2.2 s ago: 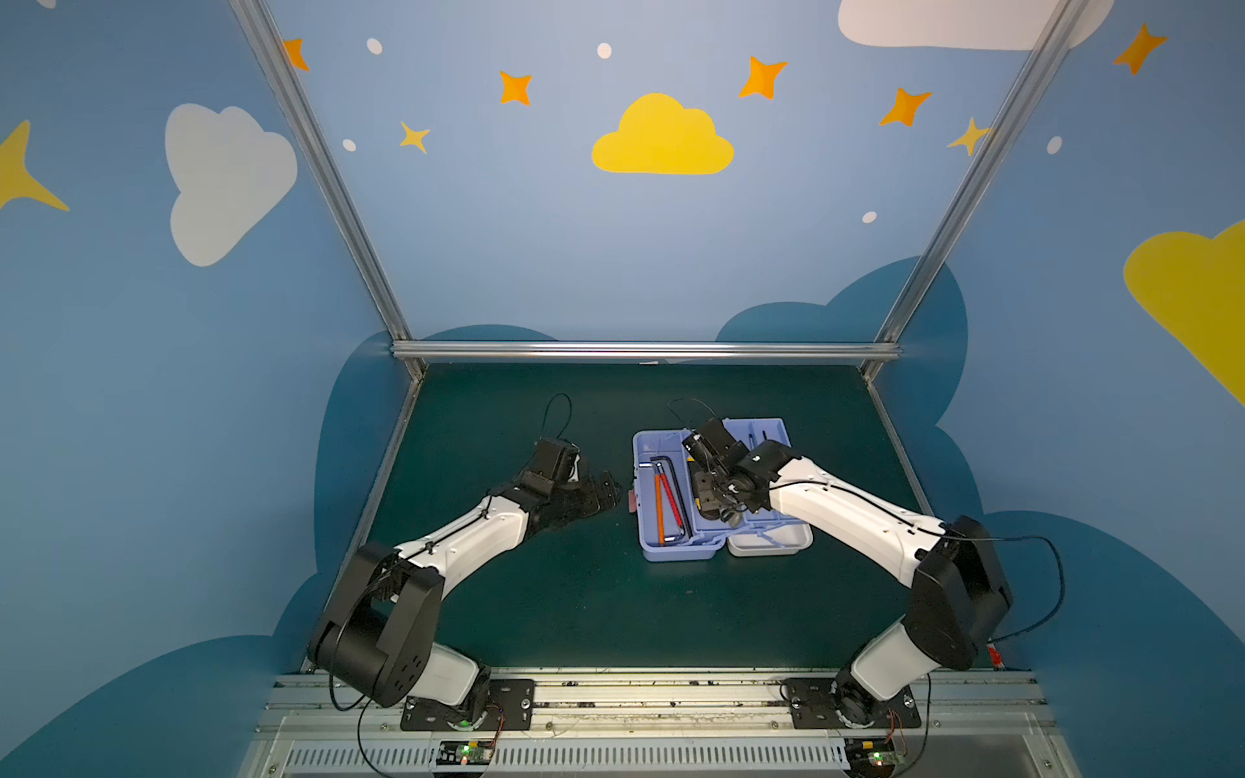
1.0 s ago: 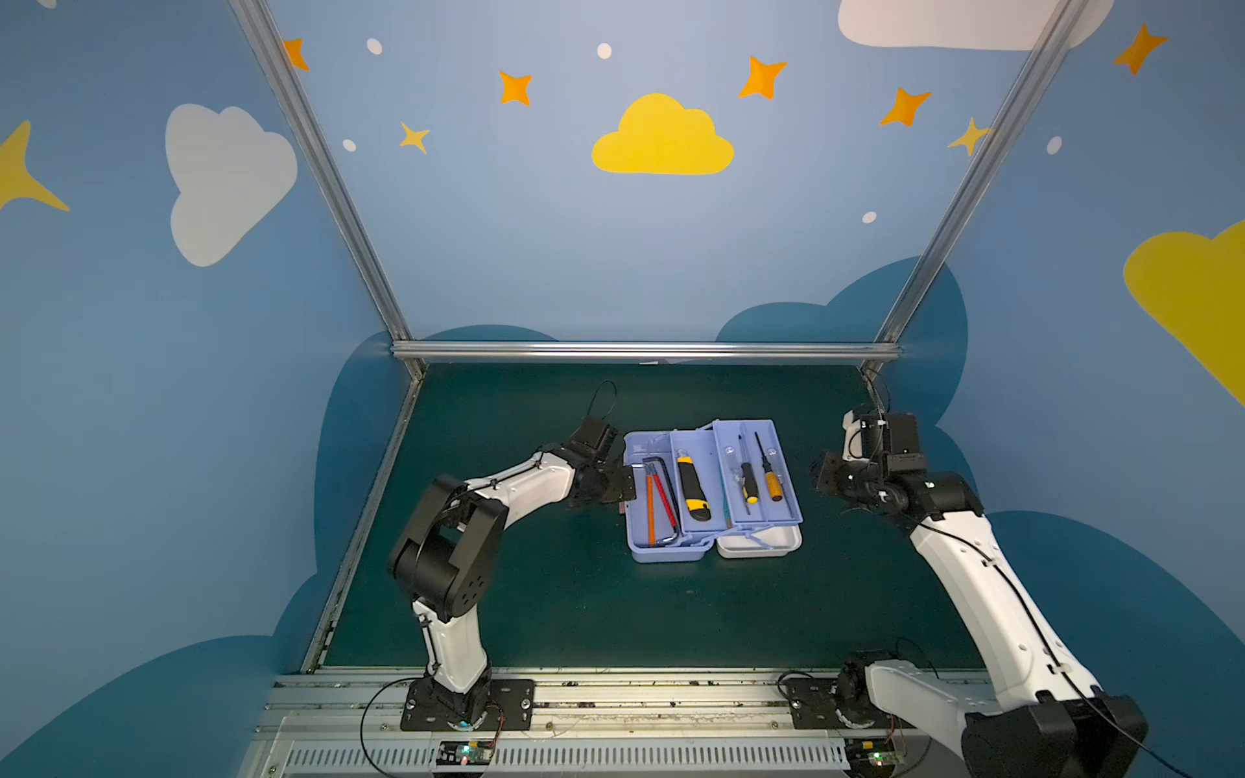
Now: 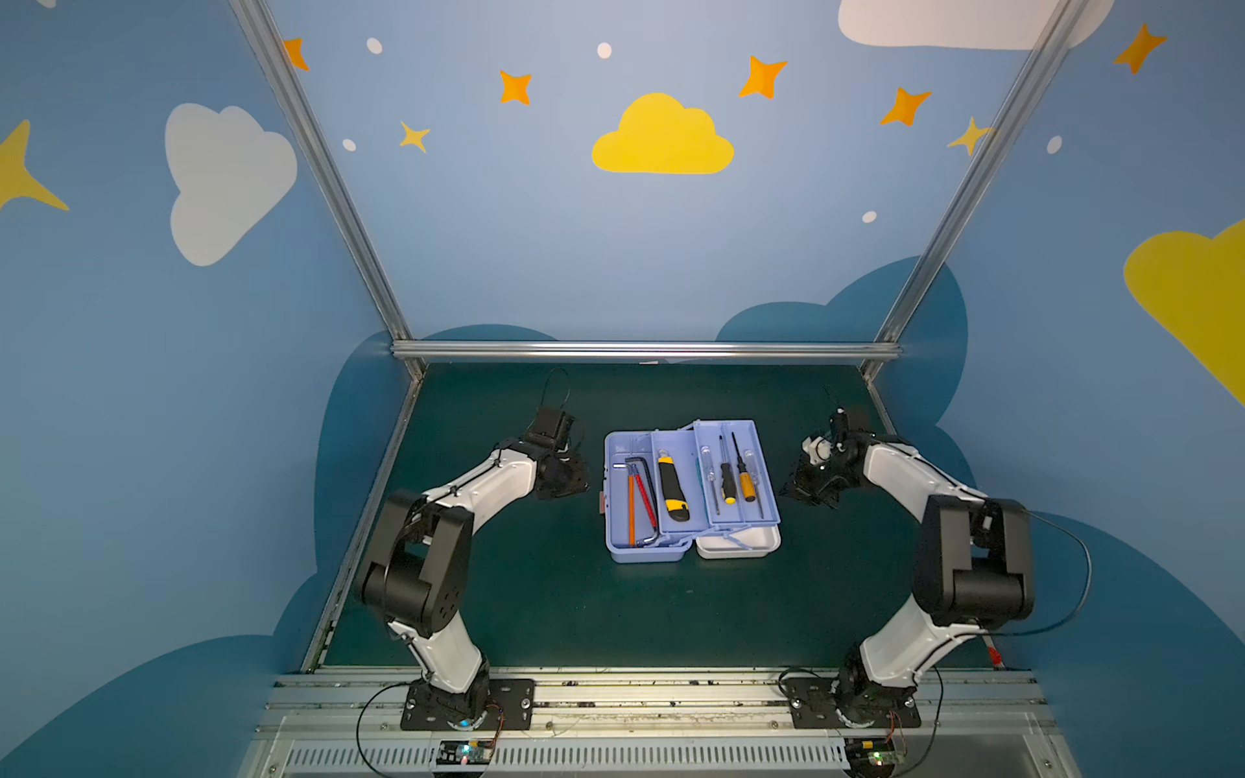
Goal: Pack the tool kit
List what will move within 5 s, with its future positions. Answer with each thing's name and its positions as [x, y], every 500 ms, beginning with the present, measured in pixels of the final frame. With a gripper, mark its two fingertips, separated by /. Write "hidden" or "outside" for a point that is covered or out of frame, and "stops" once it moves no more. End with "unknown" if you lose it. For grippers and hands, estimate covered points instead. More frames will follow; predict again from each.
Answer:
blue toolbox with white lid and pink handle: [689, 492] [686, 492] [683, 492] [679, 487] [672, 482] [651, 484] [638, 492] [645, 492] [669, 493] [692, 496] [690, 495]
left gripper: [588, 490]/[588, 480] [599, 497]/[599, 487] [601, 500]/[601, 490] [601, 500]/[601, 490] [601, 501]/[601, 491] [593, 504]/[593, 494] [588, 493]/[588, 484] [629, 497]/[629, 489] [657, 507]/[657, 499] [681, 513]/[681, 506] [668, 528]/[668, 520]
right gripper: [786, 494]/[786, 486] [773, 493]/[773, 485] [765, 490]/[765, 483] [749, 476]/[749, 468] [728, 462]/[727, 454] [673, 452]/[671, 444] [651, 449]/[650, 442] [667, 470]/[665, 462] [682, 470]/[680, 462] [707, 475]/[705, 467] [700, 459]/[698, 451]

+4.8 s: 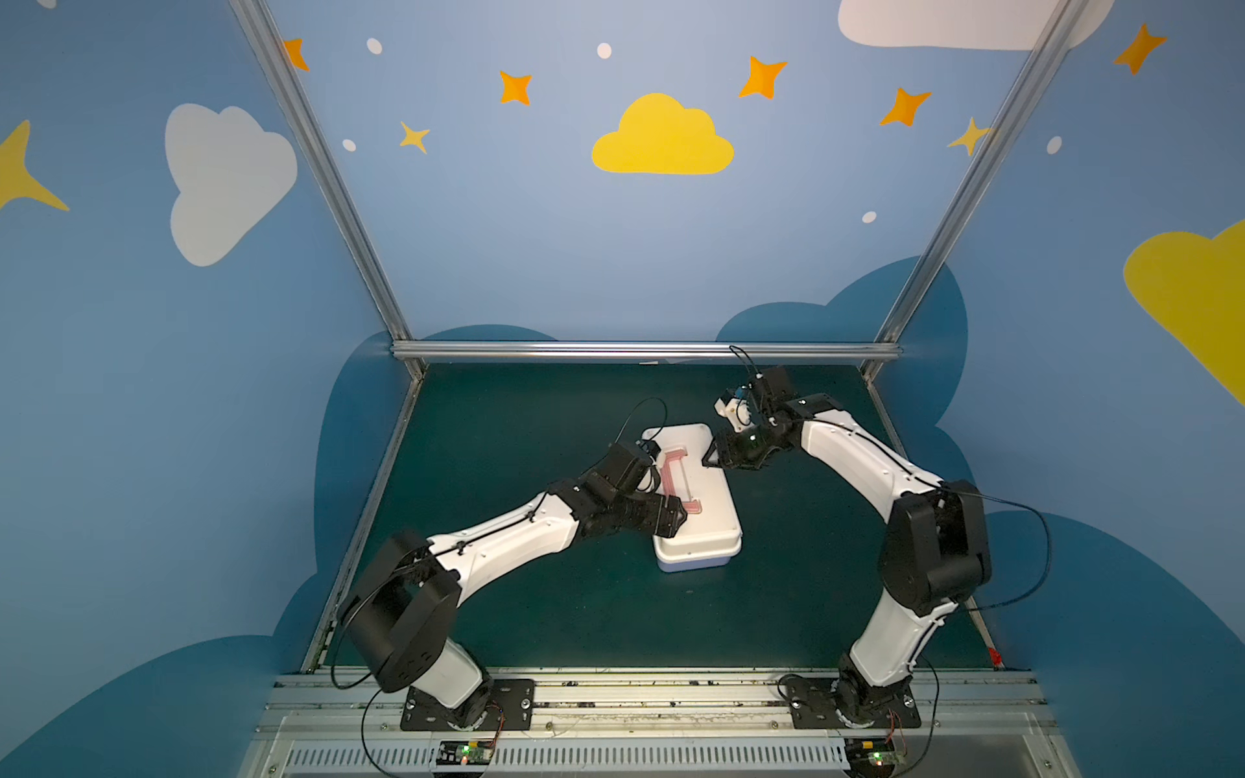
left gripper: [685, 521]/[685, 513] [634, 541]/[634, 533] [644, 550]/[644, 541] [646, 541]/[646, 534] [643, 535]/[643, 527] [641, 526]/[641, 519] [640, 523]/[640, 515] [641, 526]/[641, 518] [642, 529]/[642, 521] [640, 527]/[640, 519] [636, 517]/[636, 510]

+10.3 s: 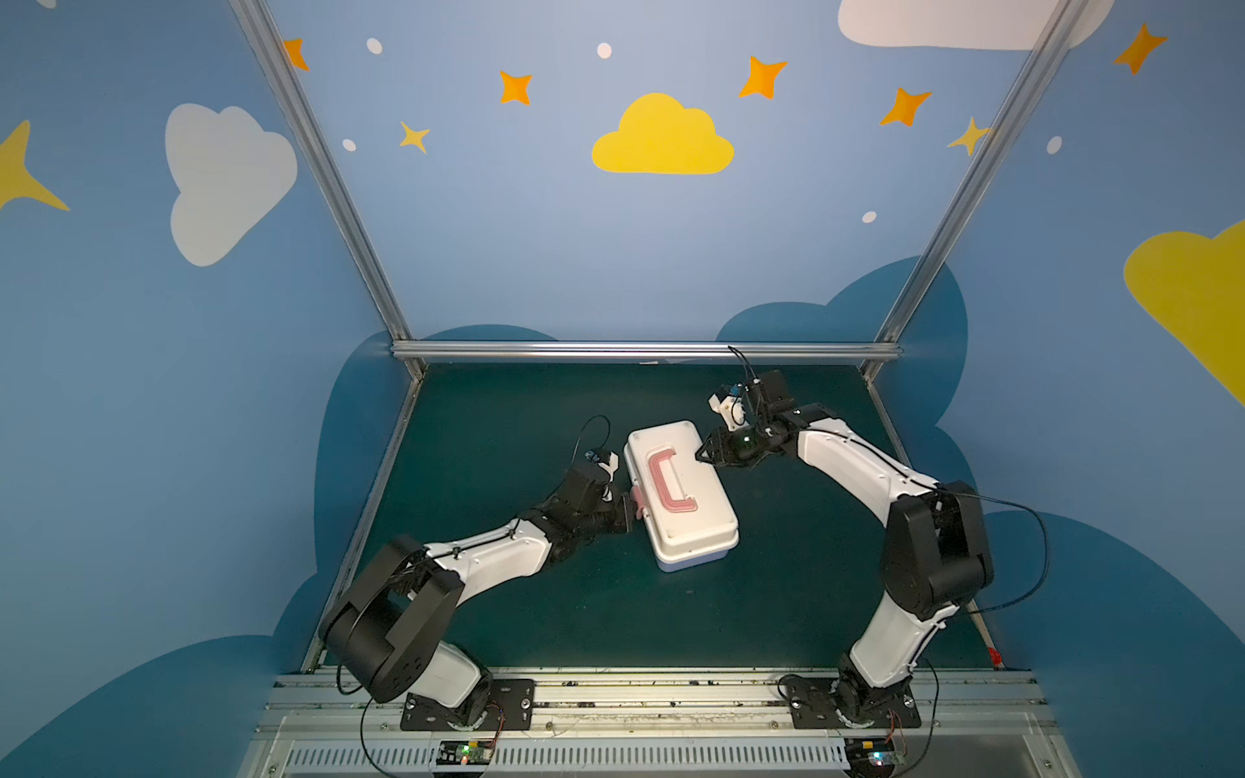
left gripper: [636, 513]/[636, 506] [638, 510]/[638, 502] [615, 515]/[613, 508] [623, 514]/[621, 506] [630, 513]/[630, 505] [638, 512]/[638, 504] [619, 537]/[619, 529] [630, 513]/[630, 506] [644, 506]/[642, 498] [620, 527]/[620, 519] [628, 537]/[628, 529]

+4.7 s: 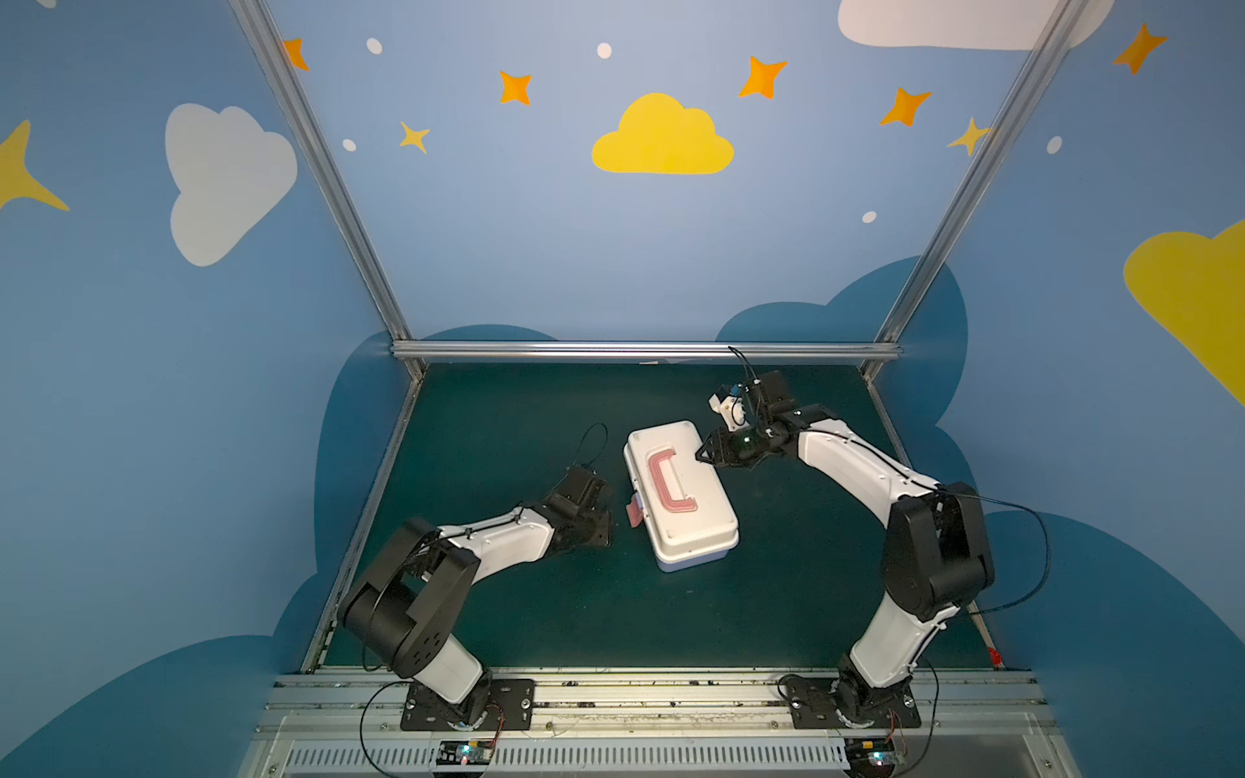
left gripper: [611, 535]/[611, 527] [640, 539]/[640, 531] [644, 531]/[644, 523] [630, 523]/[630, 515] [628, 520]/[627, 512] [630, 510]/[628, 502] [642, 498]/[640, 490] stops

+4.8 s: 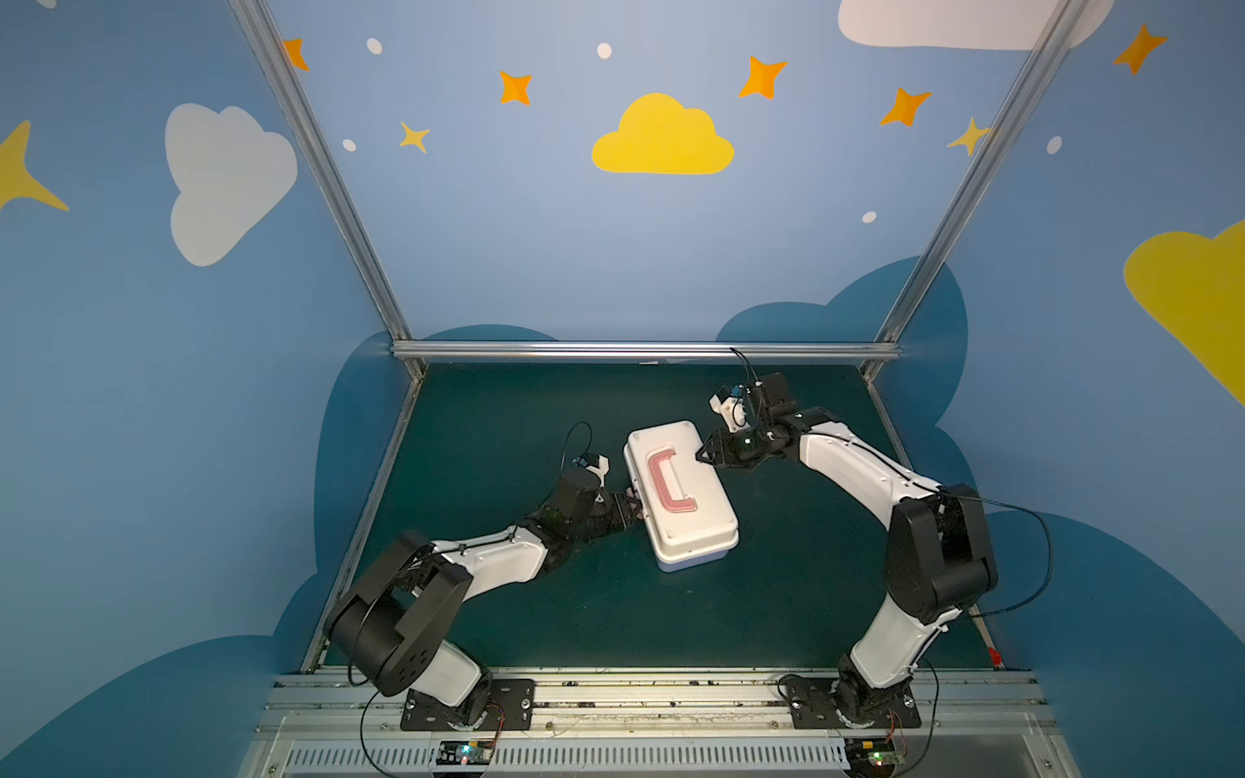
left gripper: [642, 508]/[640, 500] [643, 506]/[641, 499] [645, 506]/[643, 498] [638, 508]/[636, 500] [613, 513]/[611, 505] [623, 513]/[622, 506] [635, 513]/[635, 506] [588, 500]/[587, 485] [530, 499]/[524, 478] stops
right gripper: [696, 461]/[694, 453] [696, 461]/[694, 453] [696, 461]/[694, 453] [696, 461]/[694, 453] [696, 461]/[694, 453] [696, 461]/[694, 453] [696, 461]/[694, 453] [726, 467]/[725, 455] [777, 500]/[779, 481] [794, 514]/[798, 492] [788, 501]/[792, 478]

